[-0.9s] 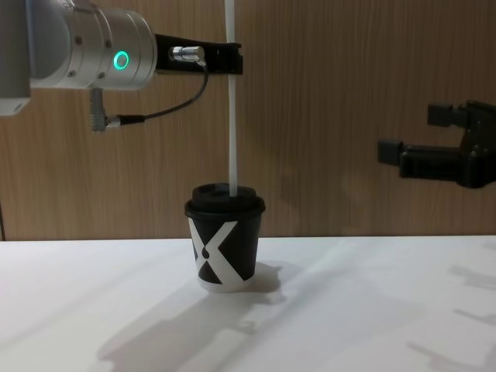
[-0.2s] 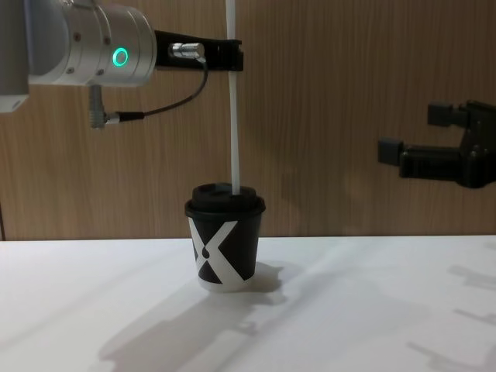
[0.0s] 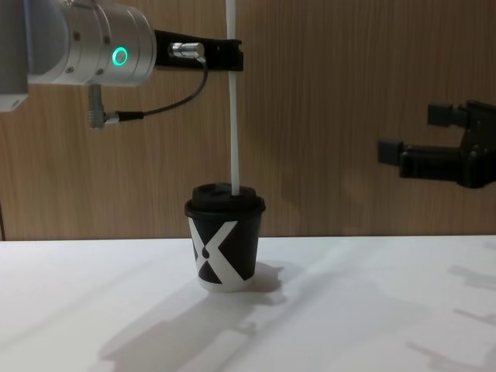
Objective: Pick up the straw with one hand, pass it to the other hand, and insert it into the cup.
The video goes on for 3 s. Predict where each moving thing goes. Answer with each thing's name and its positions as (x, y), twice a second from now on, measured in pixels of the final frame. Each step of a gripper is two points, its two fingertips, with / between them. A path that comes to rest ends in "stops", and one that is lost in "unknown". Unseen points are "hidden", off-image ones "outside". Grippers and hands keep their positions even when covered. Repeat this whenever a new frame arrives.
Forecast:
white straw: (233, 92) (235, 99) (236, 152) (242, 184) (244, 188) stops
left gripper: (238, 61)/(236, 50) (240, 70)/(238, 59) (253, 74)/(241, 64) (268, 76)/(241, 66) (269, 81)/(235, 73) (267, 88)/(228, 81) (266, 92)/(223, 86)
right gripper: (384, 152)/(433, 115) (384, 152)/(433, 115) (384, 152)/(433, 115) (382, 148)/(433, 112) (385, 117)/(441, 95) (388, 80)/(451, 73) (390, 57)/(457, 60)

